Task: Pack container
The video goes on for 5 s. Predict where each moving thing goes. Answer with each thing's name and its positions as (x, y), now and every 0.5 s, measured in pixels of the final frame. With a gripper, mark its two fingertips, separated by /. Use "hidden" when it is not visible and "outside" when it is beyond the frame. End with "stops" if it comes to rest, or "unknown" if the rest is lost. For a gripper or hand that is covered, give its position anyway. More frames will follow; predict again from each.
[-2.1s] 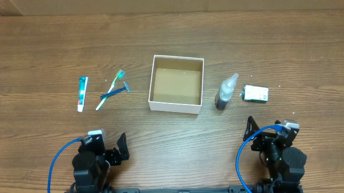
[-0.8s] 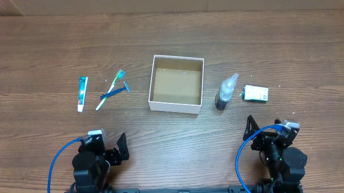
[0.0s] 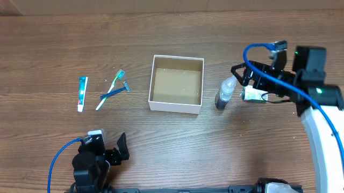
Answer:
clear bottle with dark liquid: (226, 92) (226, 92) (226, 92) (227, 83) (228, 75) (196, 70) (179, 72) (162, 74) hidden hidden hidden
robot's right gripper: (232, 71)/(251, 75) (222, 77)/(246, 84) (229, 80)/(242, 84) (231, 80)/(239, 82) (234, 70)/(242, 71) (190, 55)/(199, 54) (174, 53)/(181, 53) (166, 51)/(171, 52) (166, 52)/(171, 53) (164, 52)/(173, 54) (153, 50)/(180, 52)

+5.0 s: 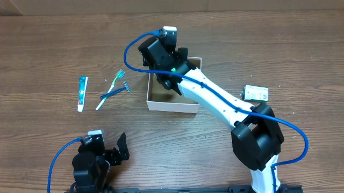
white cardboard box: (174, 84) (174, 84) (174, 84) (174, 84) (174, 84) (174, 84) (174, 84) (174, 84) (177, 84) (183, 84) (183, 84)
green and white soap packet: (255, 94) (255, 94) (255, 94) (255, 94) (255, 95) (248, 91) (218, 61) (190, 77) (187, 79) stops
robot's right gripper: (153, 50)/(180, 52) (255, 26)/(284, 44) (258, 64)/(275, 85) (248, 83)/(261, 103) (253, 90)/(262, 101) (250, 88)/(259, 94) (200, 62)/(210, 63) (185, 75)/(197, 75) (183, 76)/(194, 77) (178, 76)/(199, 78) (184, 52)/(208, 53)

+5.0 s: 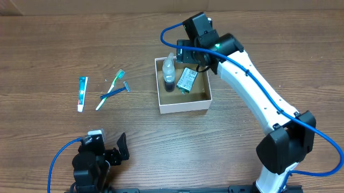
robot's left gripper: (98, 138)/(124, 135) (98, 138)/(124, 135) (98, 138)/(124, 135) (98, 138)/(124, 135) (98, 138)/(124, 135) (98, 138)/(124, 135) (98, 138)/(124, 135) (95, 136)/(121, 132) (99, 126)/(124, 122) (94, 92)/(122, 89) (108, 80)/(128, 81)
robot's right gripper: (184, 52)/(208, 53) (227, 67)/(252, 74) (214, 87)/(238, 92) (213, 86)/(238, 92) (237, 67)/(270, 70) (241, 77)/(275, 75) (241, 77)/(275, 75) (242, 75)/(275, 73) (295, 51)/(328, 65) (300, 51)/(329, 67) (300, 51)/(329, 67)

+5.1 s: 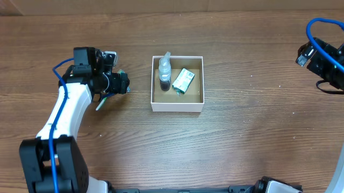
blue razor: (116, 92) (117, 95) (118, 98) (120, 101) (124, 105) (130, 105) (130, 105) (129, 102) hidden hidden hidden
robot's left gripper: (109, 80)/(129, 82) (111, 90)/(127, 93) (119, 97)/(128, 98) (114, 100)/(127, 103) (121, 106)/(127, 108) (124, 107)/(130, 108) (130, 102)/(135, 104) (130, 106)/(131, 106) (133, 64)/(133, 64) (186, 85)/(187, 85) (161, 71)/(166, 79)

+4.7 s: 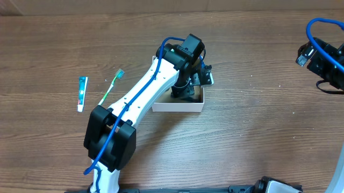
green toothbrush: (110, 89) (110, 89) (110, 89) (111, 90) (114, 94) (162, 75) (179, 85) (180, 95) stops
robot's left gripper: (183, 88)/(185, 94) (110, 69)/(126, 76) (107, 96)/(125, 99) (107, 92)/(124, 95) (117, 100)/(117, 100) (157, 61)/(157, 62) (179, 92)/(179, 92) (174, 75)/(178, 87) (94, 63)/(114, 69) (71, 104)/(95, 99) (76, 101)/(97, 97)

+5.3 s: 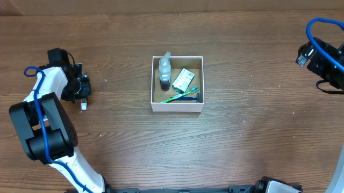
teal toothpaste tube: (84, 92) (151, 77) (199, 70) (177, 94) stops
robot's left gripper: (86, 96)/(87, 96) (102, 53)/(102, 53) (191, 67)/(191, 69) (175, 72)/(181, 92) (166, 51)/(187, 78) (109, 41)/(142, 60) (82, 73)/(119, 85) (90, 103)/(123, 111) (91, 111)/(121, 115) stops
robot's right gripper: (300, 51)/(329, 67) (300, 51)/(329, 67) (299, 51)/(329, 67) (300, 51)/(329, 67) (300, 51)/(329, 67) (300, 51)/(329, 67) (300, 51)/(329, 67) (299, 51)/(329, 67) (299, 51)/(329, 67) (299, 51)/(329, 67) (293, 48)/(327, 59)

